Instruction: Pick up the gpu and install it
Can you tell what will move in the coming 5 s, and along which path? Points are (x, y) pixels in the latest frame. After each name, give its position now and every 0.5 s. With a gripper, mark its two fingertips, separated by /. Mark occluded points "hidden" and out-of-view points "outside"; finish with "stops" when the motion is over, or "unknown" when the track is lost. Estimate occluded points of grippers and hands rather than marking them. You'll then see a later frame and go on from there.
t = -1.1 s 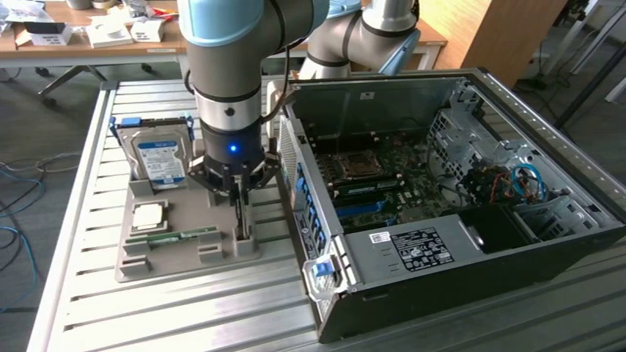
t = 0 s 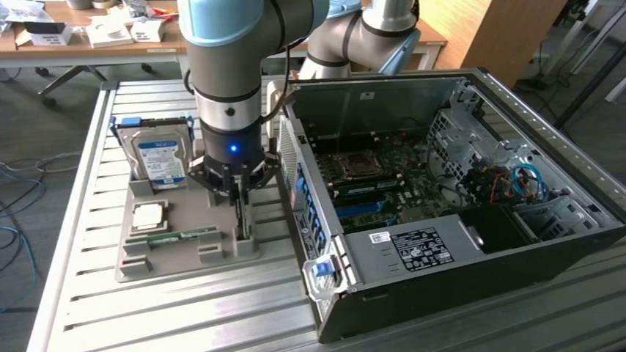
graphics card: (239, 203) (239, 201) (238, 197) (238, 192) (237, 184) (237, 177) (236, 170) (236, 162) (236, 153) (235, 144) (234, 134)
gripper: (247, 201)/(237, 202) (247, 199)/(236, 200) (246, 196)/(236, 197) (246, 191)/(235, 192) (245, 184)/(234, 185) (245, 177)/(234, 178) (244, 169)/(233, 170) (244, 162)/(232, 163) (243, 154)/(231, 155) (243, 145)/(231, 146) (242, 136)/(229, 137)

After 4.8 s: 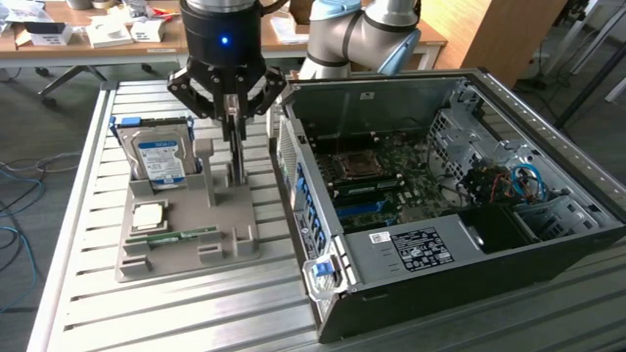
graphics card: (235, 138) (234, 128) (234, 120) (233, 116) (233, 111) (233, 107) (233, 106) (234, 105) (238, 104) (244, 103) (251, 103)
gripper: (242, 140)/(230, 141) (242, 130)/(229, 131) (241, 121)/(228, 122) (241, 113)/(227, 114) (240, 108)/(227, 109) (240, 108)/(227, 109) (240, 106)/(227, 107) (240, 106)/(227, 106) (244, 105)/(231, 106) (249, 105)/(236, 106) (256, 104)/(243, 105)

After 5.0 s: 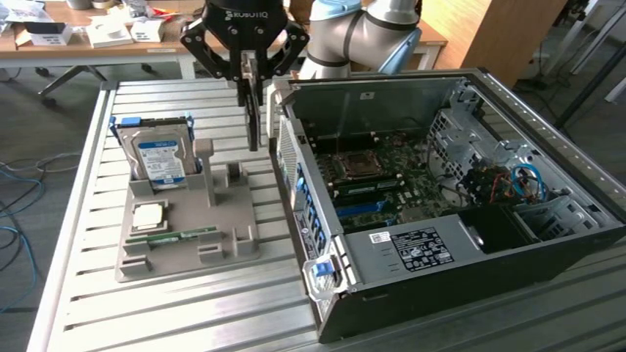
graphics card: (251, 103) (261, 102) (270, 101) (281, 100) (292, 100) (303, 100) (315, 100) (326, 100) (338, 100) (349, 99) (359, 99)
gripper: (256, 104)/(243, 105) (264, 103)/(251, 104) (273, 102)/(260, 103) (282, 101)/(270, 102) (293, 100)/(280, 100) (304, 99)/(291, 99) (315, 98)/(303, 98) (327, 96)/(315, 97) (339, 95)/(327, 96) (350, 94)/(339, 95) (360, 93)/(348, 94)

